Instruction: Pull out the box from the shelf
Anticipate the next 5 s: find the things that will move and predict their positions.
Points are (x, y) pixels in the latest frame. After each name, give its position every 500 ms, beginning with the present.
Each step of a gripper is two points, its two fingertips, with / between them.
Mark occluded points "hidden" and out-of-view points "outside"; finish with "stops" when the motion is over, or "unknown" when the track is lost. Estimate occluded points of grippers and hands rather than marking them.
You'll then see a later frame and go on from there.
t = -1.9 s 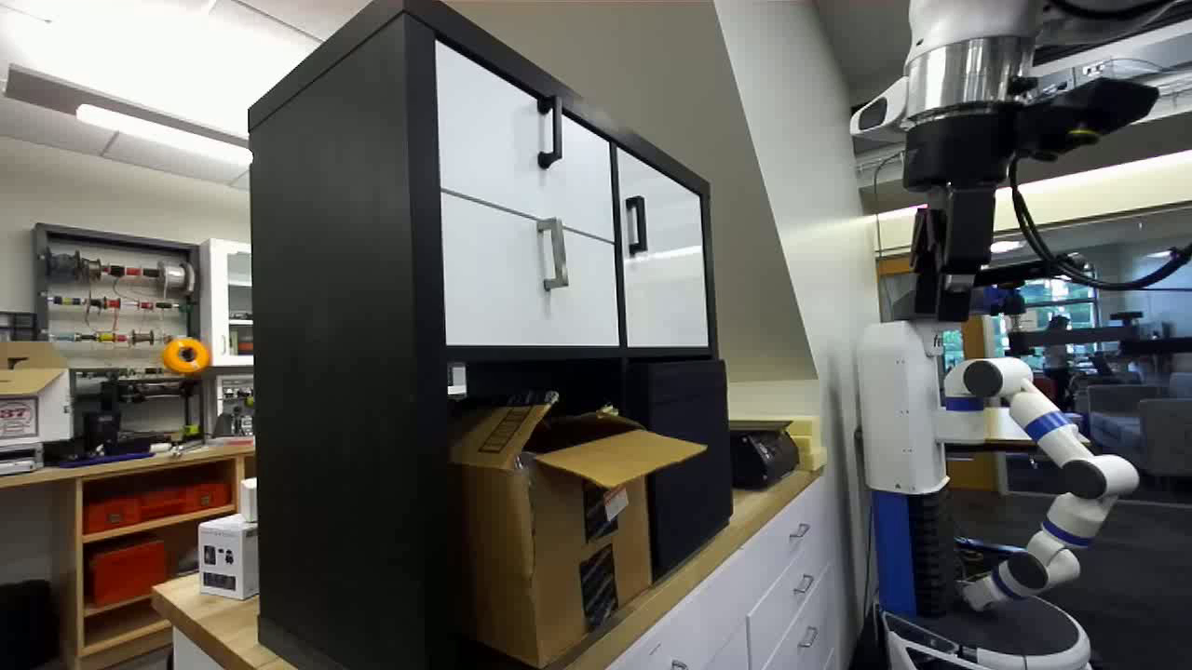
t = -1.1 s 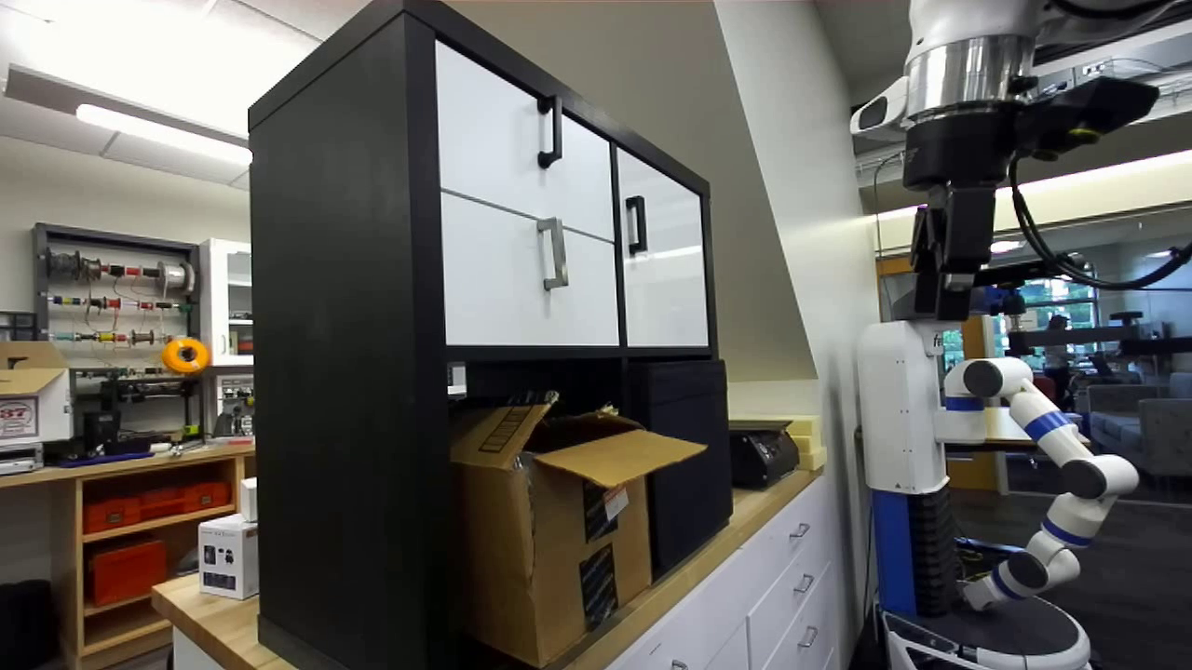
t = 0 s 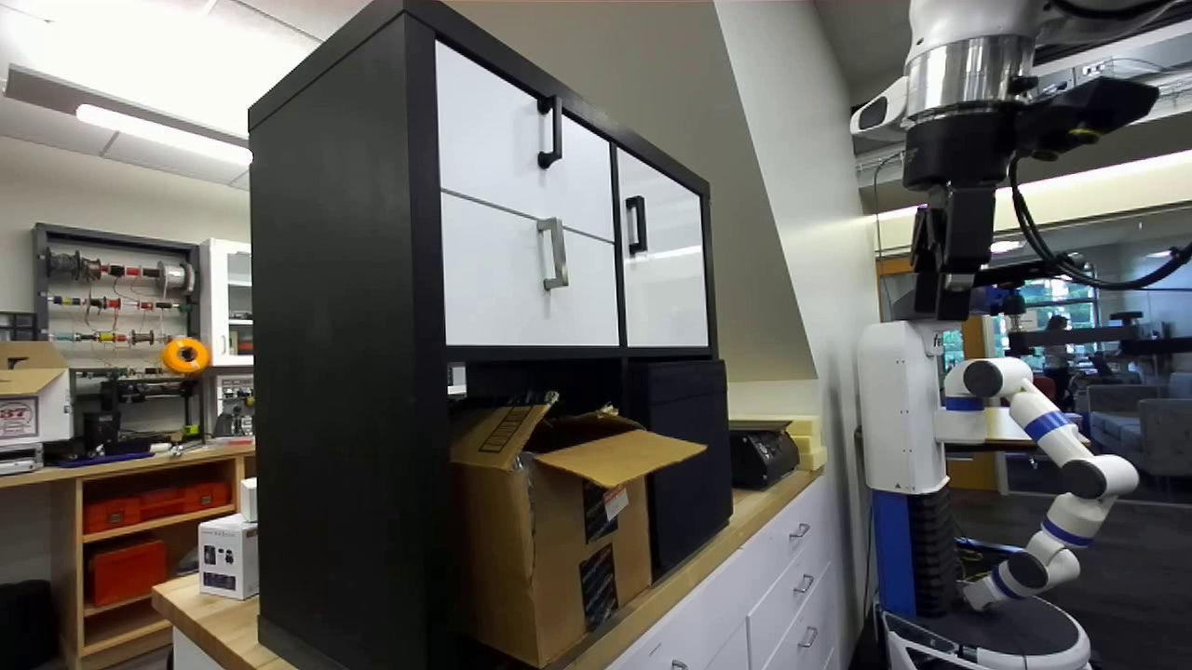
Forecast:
gripper: (924, 311)/(948, 319) (924, 311)/(948, 319) (917, 311)/(943, 321) (863, 347)/(885, 365) (792, 385)/(807, 407) (704, 388)/(721, 412) (665, 403)/(694, 429) (665, 404)/(693, 430) (663, 410)/(692, 437) (639, 428)/(669, 460) (601, 410)/(629, 445)

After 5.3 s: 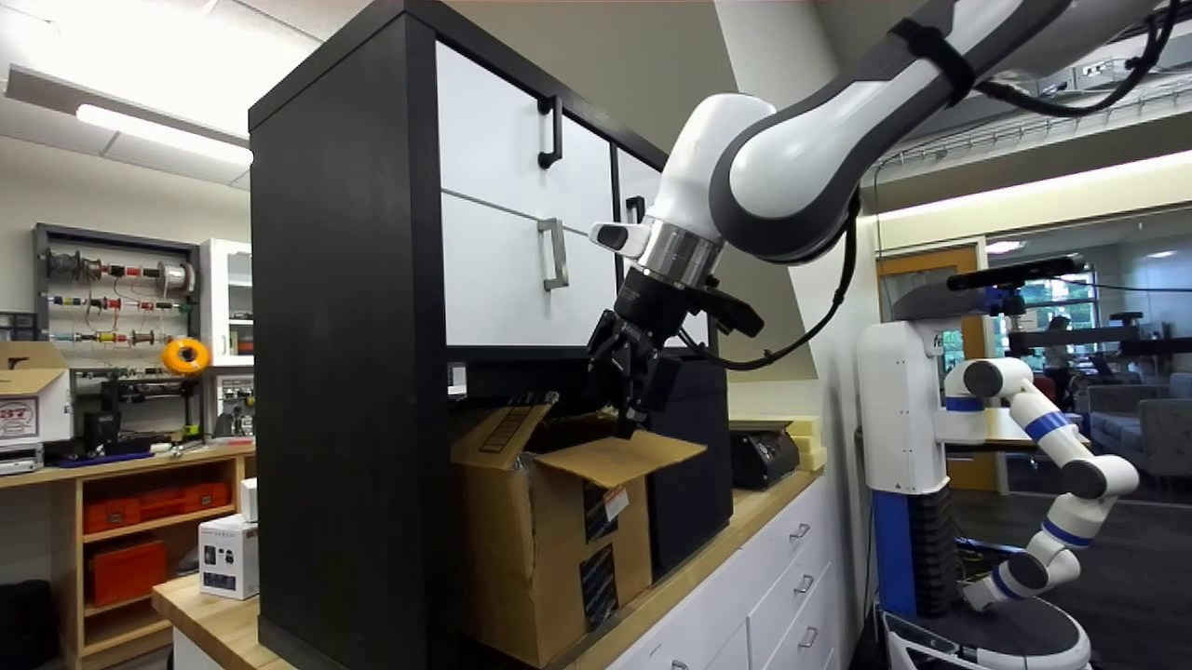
brown cardboard box: (521, 527) (521, 527) (521, 527) (521, 527) (521, 527) (522, 525) (533, 524) (548, 527) (565, 530) (581, 534) (592, 537)
gripper: (590, 397)/(619, 435) (574, 425)/(607, 466) (556, 451)/(591, 494) (554, 471)/(578, 500) (561, 480)/(569, 490) (567, 481)/(574, 489) (591, 480)/(599, 489) (621, 481)/(630, 490) (647, 483)/(657, 492) (678, 486)/(689, 495) (702, 488)/(714, 497)

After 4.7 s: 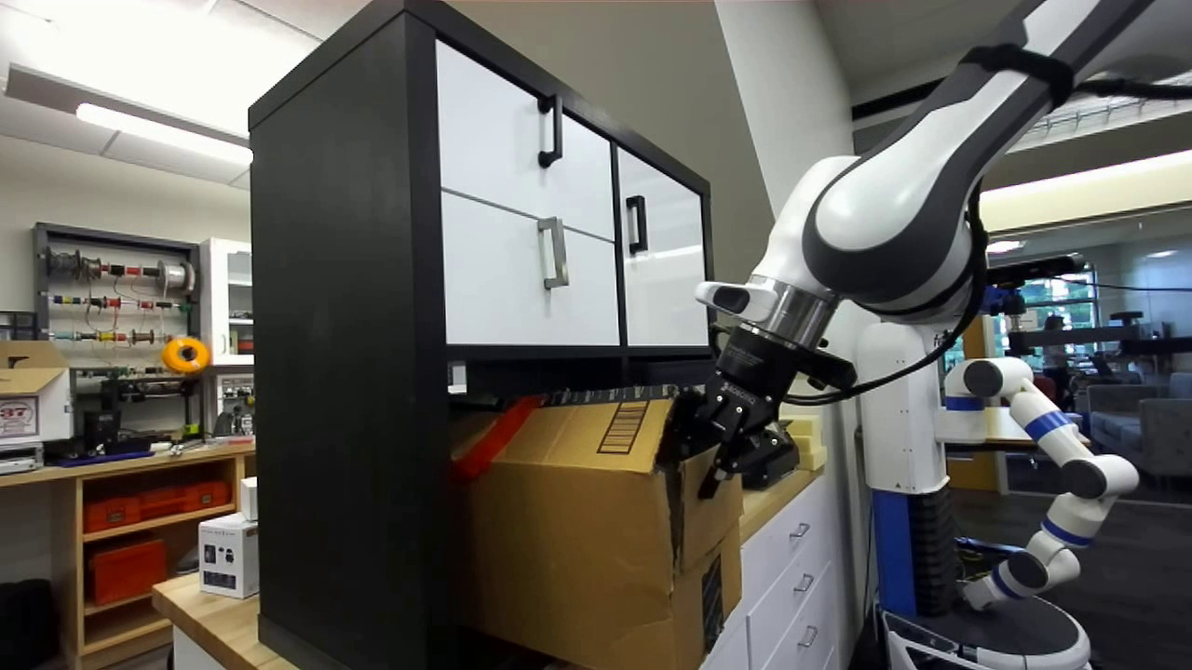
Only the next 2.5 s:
gripper: (692, 487)/(703, 496) (707, 488)/(719, 497) (703, 493)/(716, 502) (696, 482)/(718, 498) (674, 394)/(722, 433) (700, 372)/(756, 406)

